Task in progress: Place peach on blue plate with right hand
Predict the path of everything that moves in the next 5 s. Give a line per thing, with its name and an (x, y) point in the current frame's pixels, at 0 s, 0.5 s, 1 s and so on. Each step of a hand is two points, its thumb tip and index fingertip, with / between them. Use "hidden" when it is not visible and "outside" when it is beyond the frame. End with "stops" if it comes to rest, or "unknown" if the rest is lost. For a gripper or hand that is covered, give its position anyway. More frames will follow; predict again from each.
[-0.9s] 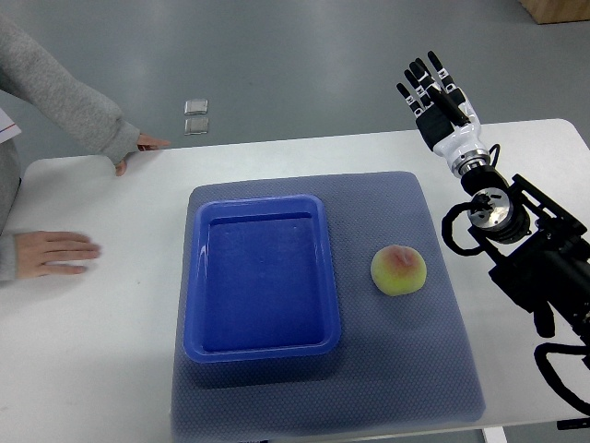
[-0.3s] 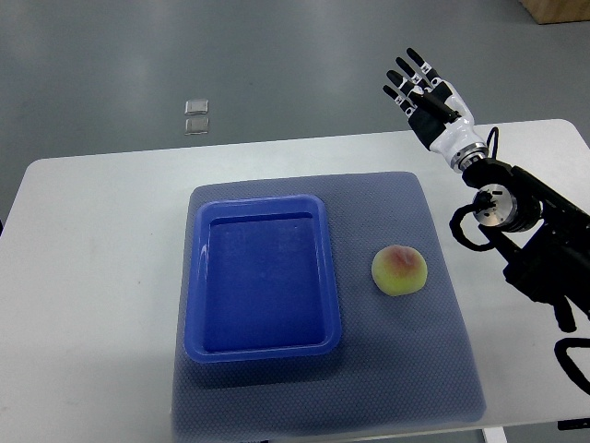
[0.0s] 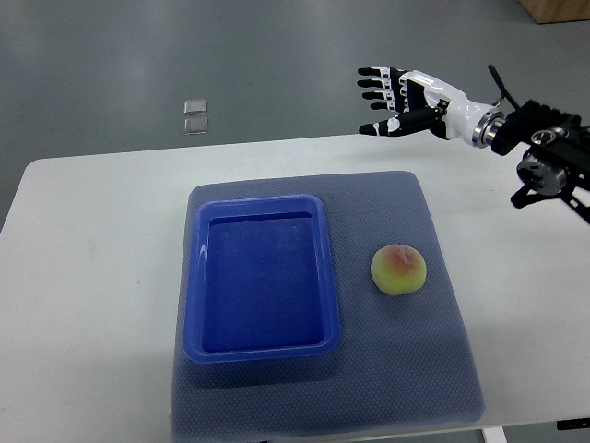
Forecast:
yellow-red peach: (398, 270) (398, 270) (398, 270) (397, 270) (397, 270) (393, 243) (353, 169) (309, 165) (279, 224) (270, 257) (255, 265)
black and white robot hand: (361, 130)/(360, 71) (441, 208)/(383, 165) (422, 252)/(372, 209) (418, 270)/(372, 228) (413, 287)/(371, 246) (405, 268)/(368, 229) (366, 198)/(326, 154) (322, 195)/(282, 147) (289, 249)/(258, 203) (278, 281)/(250, 237) (274, 281)/(238, 233)

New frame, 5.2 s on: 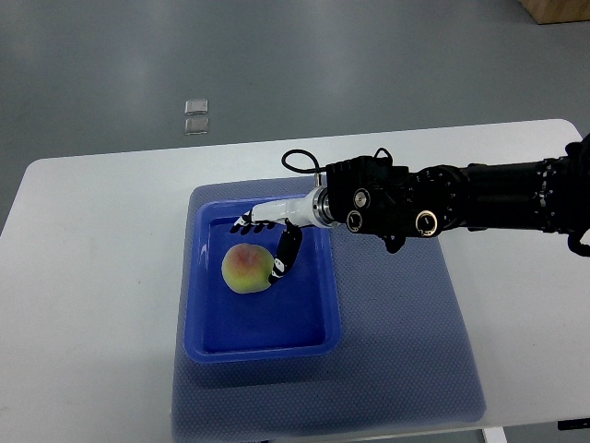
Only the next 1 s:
black and white robot hand: (272, 281)/(232, 231) (329, 186)/(311, 138) (386, 91)/(391, 45)

